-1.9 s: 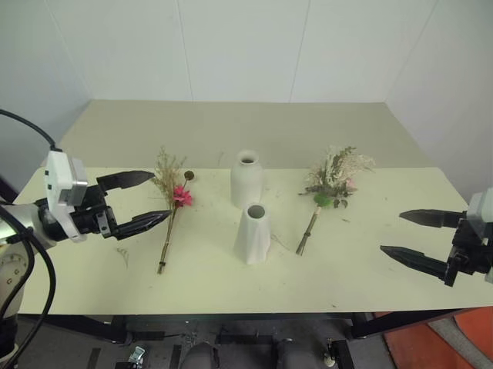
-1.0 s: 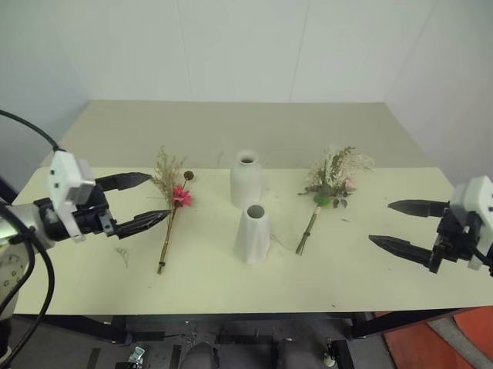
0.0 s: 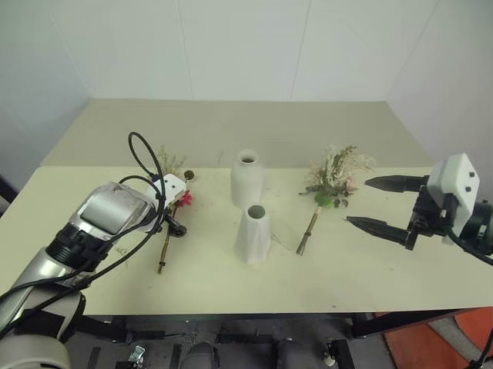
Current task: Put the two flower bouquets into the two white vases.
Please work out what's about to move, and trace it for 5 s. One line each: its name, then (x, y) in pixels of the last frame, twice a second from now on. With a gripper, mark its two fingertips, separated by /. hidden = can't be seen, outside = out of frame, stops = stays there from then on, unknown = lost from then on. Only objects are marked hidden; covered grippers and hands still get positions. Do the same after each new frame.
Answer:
bouquet with bright pink flower and dried grass: (172, 202) (183, 201) (150, 130) (219, 38) (257, 45) (266, 48) (264, 47) (261, 61) (262, 93) (259, 107) (256, 115)
left gripper: (156, 213)/(177, 219) (167, 213)/(173, 216) (149, 164)/(155, 166) (230, 78)/(234, 81) (267, 85)/(270, 88) (275, 87)/(279, 90) (273, 86)/(277, 89) (269, 93)/(275, 98) (256, 110)/(269, 124) (221, 136)/(235, 162) (197, 153)/(207, 191)
right gripper: (364, 182)/(346, 218) (364, 184)/(347, 219) (367, 182)/(350, 217) (357, 177)/(339, 211) (360, 181)/(339, 215) (362, 181)/(340, 214) (356, 184)/(334, 217) (355, 185)/(334, 218) (355, 188)/(335, 221) (355, 189)/(336, 220) (345, 191)/(328, 219)

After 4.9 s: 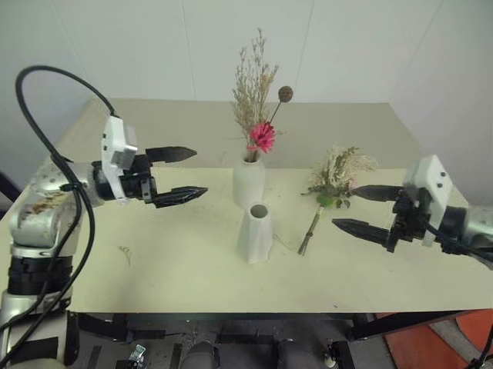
bouquet with bright pink flower and dried grass: (257, 115) (255, 114) (253, 114) (249, 113) (245, 114) (246, 114) (249, 114) (249, 114) (249, 114) (252, 114) (254, 115)
cream bouquet with green leaves: (334, 191) (333, 191) (331, 190) (330, 182) (358, 118) (335, 62) (289, 65) (260, 90) (247, 116) (242, 144) (240, 155)
left gripper: (197, 152)/(208, 188) (198, 157)/(204, 199) (198, 160)/(201, 206) (196, 164)/(199, 210) (192, 172)/(193, 216) (189, 178)/(189, 222) (189, 179)/(188, 223) (190, 178)/(189, 223) stops
right gripper: (350, 191)/(332, 221) (323, 190)/(314, 213) (310, 196)/(306, 210) (318, 199)/(316, 204) (339, 156)/(337, 160) (311, 111)/(309, 116) (271, 119)/(269, 123) (249, 150)/(246, 154) (240, 176)/(237, 180) (267, 190)/(259, 208) (310, 196)/(297, 222)

